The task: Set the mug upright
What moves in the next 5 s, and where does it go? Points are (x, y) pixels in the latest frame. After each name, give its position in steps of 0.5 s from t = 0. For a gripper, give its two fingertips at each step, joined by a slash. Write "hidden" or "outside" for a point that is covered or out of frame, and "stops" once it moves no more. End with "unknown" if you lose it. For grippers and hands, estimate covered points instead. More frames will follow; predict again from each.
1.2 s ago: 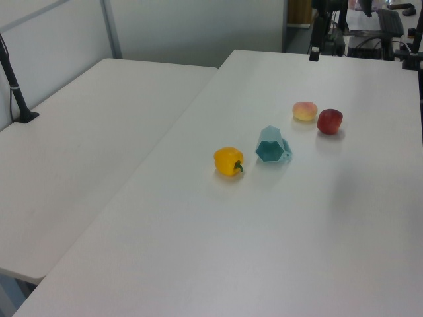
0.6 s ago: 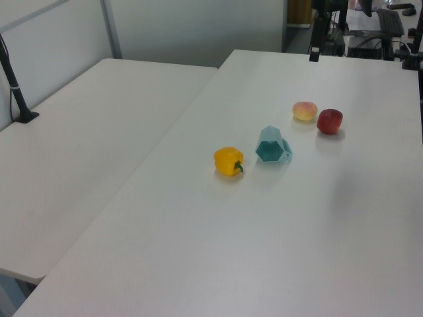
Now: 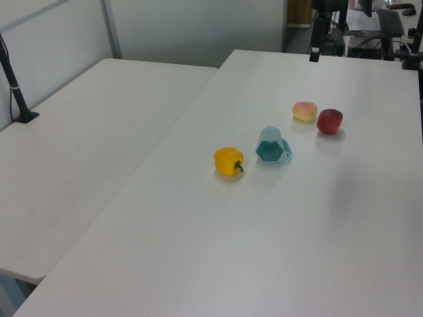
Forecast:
light teal hexagonal mug: (272, 145) (272, 145) (272, 145) (272, 145) (272, 145) (272, 145) (272, 145) (273, 144) (274, 142) (277, 137) (283, 126)
black two-finger gripper: (314, 61)/(312, 53) (314, 61)/(312, 54) (315, 62)/(313, 55) (300, 84)/(298, 76) (282, 111)/(281, 102) (271, 138)/(272, 125) (269, 154)/(269, 139) (273, 154)/(273, 141) (275, 148)/(274, 142) (276, 140)/(276, 134) (281, 124)/(280, 119)

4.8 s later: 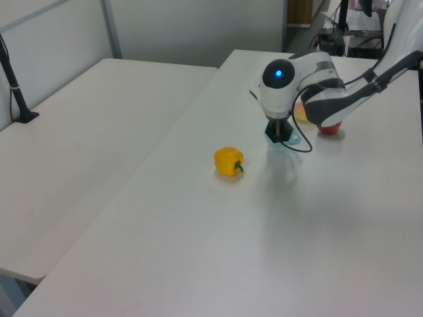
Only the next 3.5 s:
light teal hexagonal mug: (280, 131) (287, 115) (293, 113) (292, 125) (291, 139) stops
black two-finger gripper: (278, 131)/(278, 126) (286, 109)/(285, 104) (291, 102)/(288, 99) (292, 116)/(288, 112) (290, 130)/(285, 125) (292, 127)/(283, 117) (300, 89)/(296, 79) (318, 57)/(316, 49)

